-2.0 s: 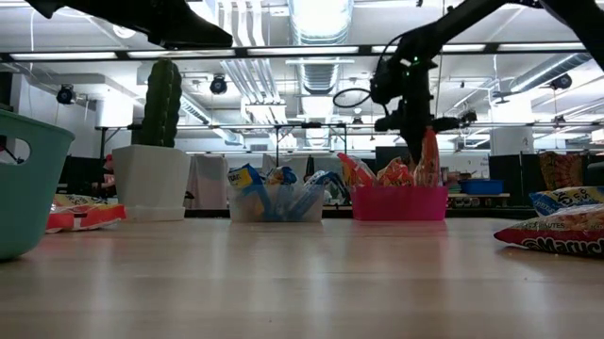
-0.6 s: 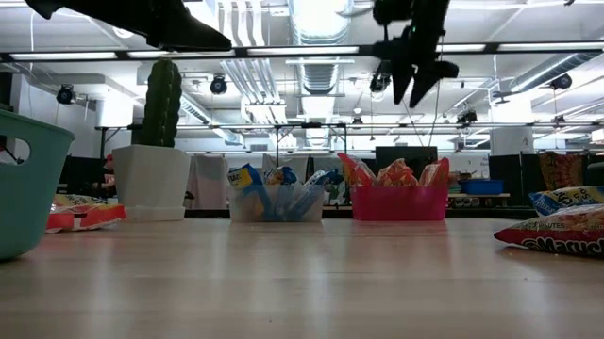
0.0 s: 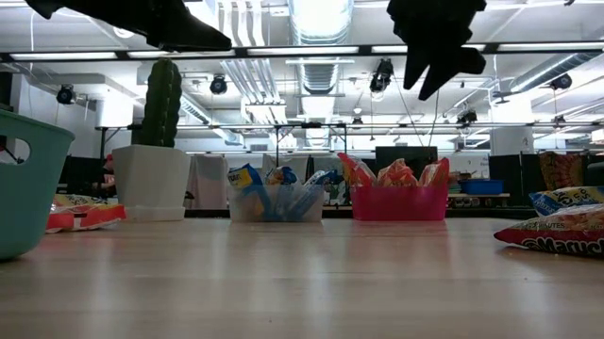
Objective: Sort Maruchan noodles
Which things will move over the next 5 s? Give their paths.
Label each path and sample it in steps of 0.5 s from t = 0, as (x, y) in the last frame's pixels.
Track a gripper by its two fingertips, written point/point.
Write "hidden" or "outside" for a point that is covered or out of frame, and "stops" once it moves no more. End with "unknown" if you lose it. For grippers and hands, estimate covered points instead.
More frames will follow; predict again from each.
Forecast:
dark red Maruchan noodle packet: (561, 233) (561, 233) (454, 225) (347, 217) (283, 212) stops
robot's left gripper: (230, 47)/(229, 44) (230, 47)/(229, 44) (230, 47)/(229, 44) (231, 44)/(230, 40) (250, 112)/(252, 108) (283, 173)/(290, 177) (287, 183)/(294, 188) (290, 186)/(301, 192) (294, 181)/(304, 188) (295, 179)/(307, 185) (303, 212)/(314, 219)
robot's right gripper: (407, 96)/(419, 105) (450, 99)/(462, 114) outside (350, 151)/(359, 147) (300, 110)/(310, 113) (316, 126)/(326, 129) (329, 112)/(334, 117) (368, 95)/(370, 102) (403, 98)/(402, 106) (406, 104)/(406, 111) (407, 106)/(407, 113)

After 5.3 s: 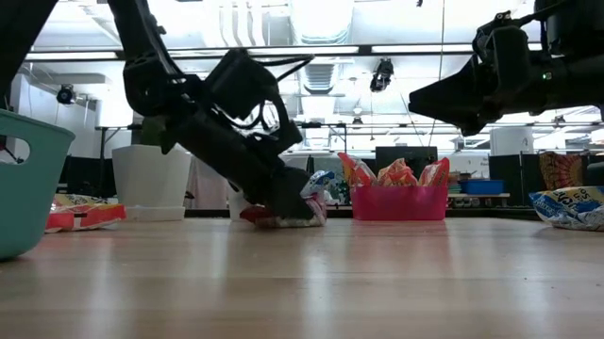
dark red Maruchan noodle packet: (286, 212) (300, 195) (310, 182) (316, 175) (320, 170) (322, 167) (318, 157) (287, 129) (241, 102) (170, 75) (99, 49)
robot's left gripper: (308, 213)/(311, 215) (324, 182)/(324, 182) (324, 144)/(324, 144) (327, 139)/(328, 139) (335, 127)/(335, 127) (326, 123)/(327, 123) (274, 69)/(274, 68) (250, 57)/(249, 56) (232, 21)/(232, 19) (188, 3)/(187, 1) (168, 1)/outside
robot's right gripper: (407, 107)/(407, 115) (388, 122)/(389, 127) (377, 125)/(375, 128) (355, 156)/(353, 154) (325, 186)/(324, 181) (323, 182)/(323, 181) (319, 169)/(319, 169) (280, 112)/(280, 112) (248, 113)/(249, 114) (152, 72)/(153, 73) (73, 34)/(76, 36)

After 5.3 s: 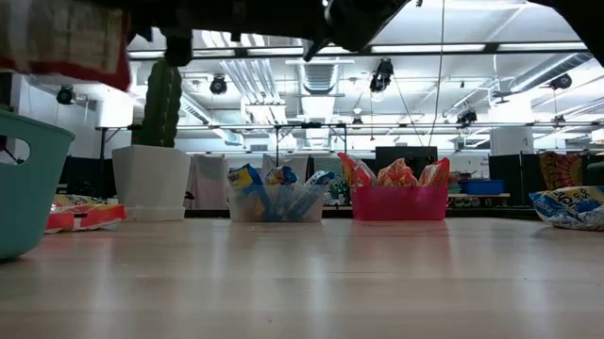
dark red Maruchan noodle packet: (57, 33) (25, 73) (5, 121) (8, 151) (8, 151) (8, 151) (8, 151) (8, 151) (8, 151) (7, 148) (7, 126)
robot's left gripper: outside outside outside (163, 5)/(162, 2) (164, 42)/(163, 40) (150, 43)/(150, 43) (63, 2)/outside outside outside outside outside
robot's right gripper: outside outside outside outside (45, 40)/(57, 53) (236, 51)/(237, 59) outside outside outside stops

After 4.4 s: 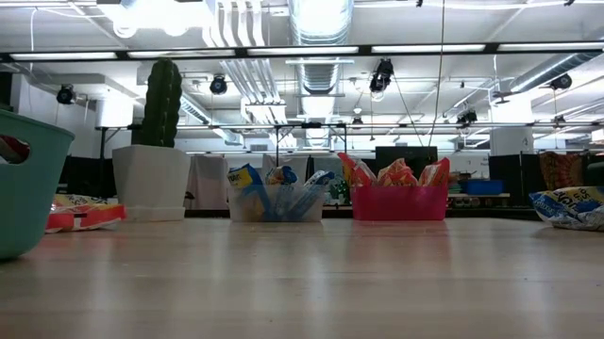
dark red Maruchan noodle packet: (8, 151) (7, 129) (19, 98) (18, 102) (11, 101) (8, 103) (7, 102) (7, 95) stops
robot's left gripper: outside outside (28, 40)/(28, 40) (32, 78)/(32, 78) (3, 76)/(1, 74) outside (6, 17)/outside (122, 88)/(113, 82) (112, 165)/(116, 169) (98, 200)/(106, 207) (93, 214)/(108, 225)

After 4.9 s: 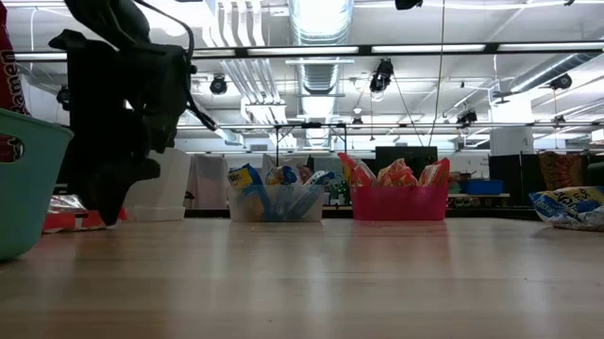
orange Maruchan noodle packet: (81, 216) (101, 212) (156, 191) (233, 160) (296, 134) (304, 128) (312, 122) (326, 115) (363, 107) (399, 99) (393, 141)
robot's left gripper: (92, 211)/(107, 222) (107, 221)/(114, 226) (239, 177)/(239, 177) (299, 87)/(299, 86) (300, 81)/(300, 81) (311, 58)/(311, 58) (312, 60)/(310, 57) (282, 34)/(275, 30) (261, 26)/(262, 27) (255, 42)/(254, 45) (255, 42)/(254, 45)
robot's right gripper: outside outside outside outside/(361, 10) (363, 59)/(353, 73) (324, 96)/(318, 105) (319, 100)/(318, 101) (327, 105)/(327, 106) (371, 66)/(371, 66) (396, 95)/(397, 96) (391, 136)/(391, 136)

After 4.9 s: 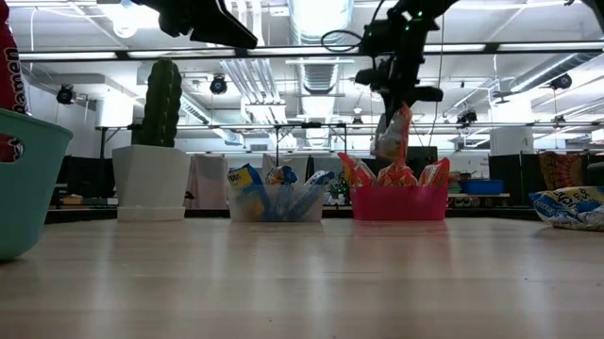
orange Maruchan noodle packet: (394, 137) (391, 153) (387, 157) (387, 168) (387, 179) (387, 185) (386, 186) (382, 180) stops
pink plastic basket: (399, 202) (399, 202) (399, 202) (399, 202) (399, 202) (399, 202) (397, 202) (397, 202) (387, 202) stops
robot's right gripper: (392, 130)/(392, 130) (390, 146)/(390, 146) (385, 147)/(386, 147) (387, 162)/(388, 162) (387, 173)/(387, 173) (388, 181)/(388, 181) (388, 183)/(388, 183) (375, 172)/(382, 173) (372, 188)/(373, 188) (377, 192)/(377, 193) (368, 174)/(374, 174)

